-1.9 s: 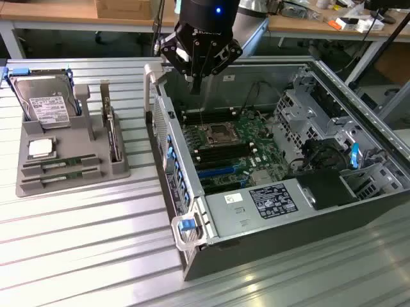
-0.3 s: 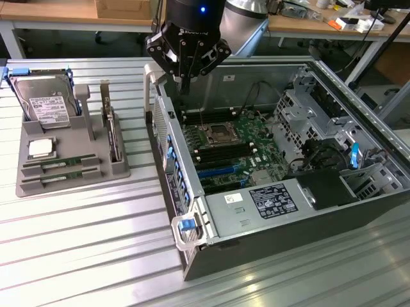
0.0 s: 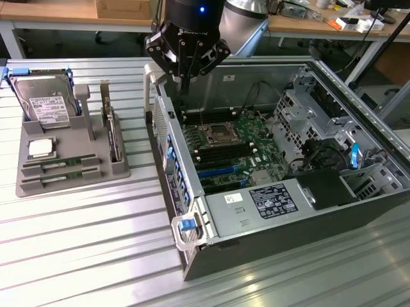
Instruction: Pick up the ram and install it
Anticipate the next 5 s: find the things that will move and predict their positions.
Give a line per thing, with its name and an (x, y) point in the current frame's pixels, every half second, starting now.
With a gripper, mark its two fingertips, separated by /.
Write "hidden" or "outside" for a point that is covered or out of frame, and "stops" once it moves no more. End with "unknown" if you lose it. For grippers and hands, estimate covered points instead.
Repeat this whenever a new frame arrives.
gripper: (184, 92)/(183, 92) (182, 92)/(182, 92) (181, 92)/(181, 92) (180, 92)/(180, 92) (180, 92)/(180, 92) (179, 93)/(179, 93) (178, 93)/(177, 93) (176, 93)/(176, 93) (174, 93)/(174, 93) (169, 93)/(169, 93) (165, 94)/(165, 94)

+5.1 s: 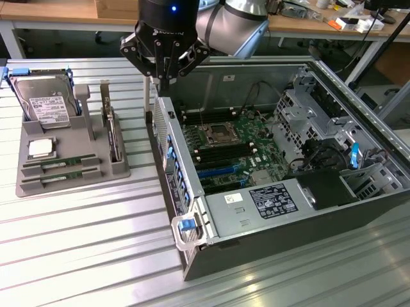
gripper: (164, 94)/(164, 94) (162, 94)/(162, 94) (161, 94)/(160, 94) (159, 94)/(159, 94) (157, 94)/(157, 94) (156, 95)/(155, 95) (154, 95)/(153, 95) (151, 95)/(151, 95) (149, 95)/(149, 95) (148, 95)/(147, 95) (146, 95)/(146, 96)

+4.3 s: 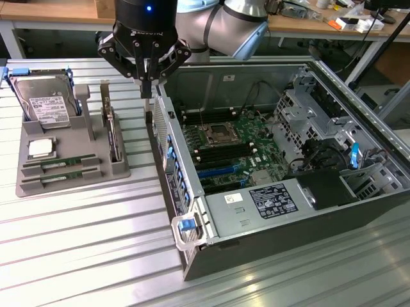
gripper: (148, 95)/(148, 95) (147, 95)/(146, 95) (145, 96)/(144, 96) (143, 96)/(143, 96) (140, 96)/(140, 96) (139, 96)/(139, 96) (138, 96)/(138, 96) (136, 97)/(135, 97) (131, 97)/(131, 97) (126, 97)/(126, 97) (121, 98)/(121, 98)

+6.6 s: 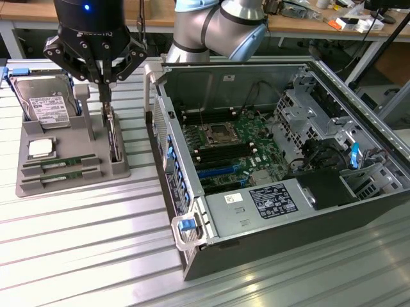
gripper: (109, 99)/(108, 99) (105, 99)/(105, 99) (102, 99)/(102, 99) (97, 100)/(97, 100) (95, 100)/(94, 100) (92, 100)/(92, 100) (90, 101)/(89, 101) (88, 101)/(87, 101) (85, 101)/(84, 101) (82, 102)/(82, 102) (79, 102)/(79, 102)

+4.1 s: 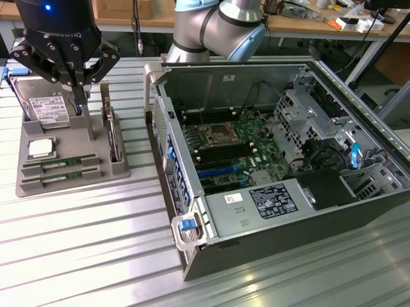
gripper: (84, 101)/(84, 101) (82, 102)/(81, 102) (78, 102)/(78, 102) (75, 103)/(74, 103) (71, 103)/(71, 103) stops

